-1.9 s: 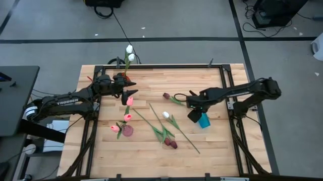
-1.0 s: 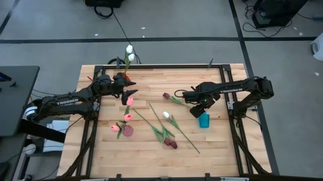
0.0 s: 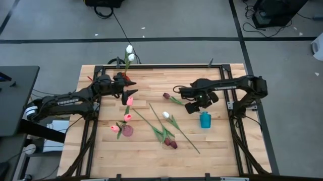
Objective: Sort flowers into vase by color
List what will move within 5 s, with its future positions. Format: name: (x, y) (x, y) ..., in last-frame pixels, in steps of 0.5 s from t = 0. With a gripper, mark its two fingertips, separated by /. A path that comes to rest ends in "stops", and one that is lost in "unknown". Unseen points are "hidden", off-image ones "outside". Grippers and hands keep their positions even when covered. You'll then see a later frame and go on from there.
blue vase: (205, 120) (206, 120) (206, 120) (206, 120) (206, 121) (207, 122) (205, 115) (200, 103) (194, 92) hidden hidden
robot's right gripper: (199, 111)/(205, 109) (203, 114)/(209, 110) (203, 114)/(208, 111) (201, 116)/(210, 112) (198, 116)/(206, 112) (200, 119)/(206, 115) (202, 120)/(206, 117) (198, 116)/(202, 113) (189, 90)/(193, 87) (182, 79)/(185, 76) (183, 79)/(189, 74)

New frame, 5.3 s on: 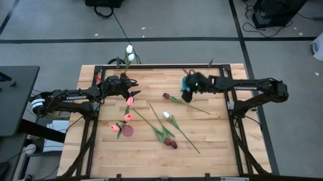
dark red tulip: (182, 103) (182, 103) (181, 97) (179, 81) (177, 66) (177, 59) (179, 62) (182, 66) stops
robot's right gripper: (181, 90)/(185, 83) (183, 107)/(185, 101) (185, 106)/(185, 104) (173, 86)/(173, 86) (179, 60)/(179, 60) (178, 62)/(178, 61) (181, 67)/(183, 66) (187, 89)/(190, 86) (179, 124)/(181, 121) (179, 134)/(181, 130) (182, 135)/(183, 134)

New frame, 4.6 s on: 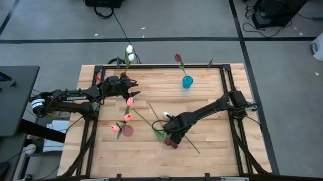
white tulip: (179, 129) (178, 130) (172, 107) (155, 83) (147, 74) (146, 70) (140, 64) (123, 61) (117, 60) (123, 65) (126, 67)
robot's left gripper: (138, 85)/(140, 91) (138, 85)/(140, 91) (141, 83)/(142, 89) (142, 79)/(143, 86) (148, 76)/(149, 83) (151, 76)/(152, 78) (145, 72)/(145, 73) (126, 69)/(126, 69) (119, 65)/(119, 65) (122, 68)/(123, 69) (119, 71)/(123, 75)
robot's right gripper: (181, 134)/(183, 130) (182, 135)/(183, 135) (180, 114)/(180, 114) (154, 84)/(154, 84) (147, 79)/(147, 79) (148, 78)/(148, 77) (152, 80)/(153, 76) (158, 88)/(159, 84) (159, 89)/(160, 85) (159, 89)/(160, 85) (164, 102)/(166, 98)

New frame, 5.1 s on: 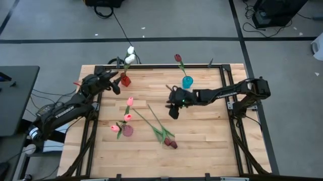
dark red tulip: (164, 130) (164, 130) (167, 128) (172, 124) (171, 109) (166, 101) (163, 100) (161, 100) (162, 101) stops
robot's left gripper: (118, 73)/(123, 77) (122, 79)/(125, 84) (123, 81)/(126, 86) (128, 88)/(130, 94) (136, 86)/(137, 92) (146, 83)/(146, 90) (149, 86)/(149, 92) (150, 91)/(150, 93) stops
robot's right gripper: (165, 106)/(167, 102) (163, 125)/(165, 121) (161, 129)/(163, 125) (167, 126)/(167, 125) (166, 107)/(166, 107) (161, 99)/(162, 98) (159, 98)/(159, 98) stops

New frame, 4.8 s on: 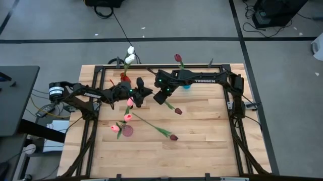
dark red tulip: (164, 102) (164, 100) (163, 100) (162, 100) (162, 97) (161, 89) (160, 81) (160, 75) (159, 79) (160, 82) (167, 81)
robot's left gripper: (153, 90)/(152, 92) (153, 90)/(152, 92) (153, 92)/(152, 94) (152, 90)/(152, 92) (152, 91)/(152, 92) (152, 92)/(152, 93) (152, 89)/(152, 90) (152, 81)/(152, 81) (153, 85)/(153, 86) (154, 87)/(154, 87) (154, 84)/(154, 89)
robot's right gripper: (159, 99)/(160, 99) (158, 98)/(159, 98) (158, 96)/(159, 96) (157, 98)/(157, 97) (156, 98)/(156, 98) (155, 96)/(156, 94) (162, 89)/(163, 85) (160, 99)/(161, 94) (154, 91)/(157, 86) (151, 87)/(153, 82) (159, 86)/(159, 85)

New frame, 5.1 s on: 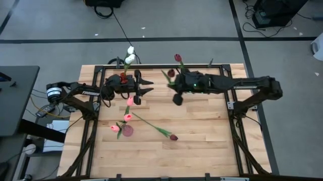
dark red tulip: (171, 80) (198, 71) (195, 71) (191, 72) (190, 73) stops
dark red tulip: (158, 129) (158, 129) (158, 129) (158, 129) (158, 129) (158, 129) (158, 129) (163, 119) (169, 103) (175, 86) (178, 84)
robot's left gripper: (153, 83)/(153, 88) (153, 85)/(154, 90) (153, 85)/(153, 90) (155, 96)/(154, 100) (154, 108)/(152, 113) (153, 117)/(150, 123) (155, 122)/(151, 128) (154, 122)/(154, 122) (164, 103)/(164, 103) (169, 87)/(169, 87) (172, 88)/(172, 88)
robot's right gripper: (166, 86)/(167, 86) (192, 75)/(193, 74) (193, 70)/(194, 69) (187, 75)/(188, 73) (191, 78)/(194, 74) (202, 74)/(206, 71) (203, 75)/(207, 71) (202, 78)/(206, 74) (203, 84)/(206, 80) (182, 94)/(184, 88) (170, 94)/(172, 88)

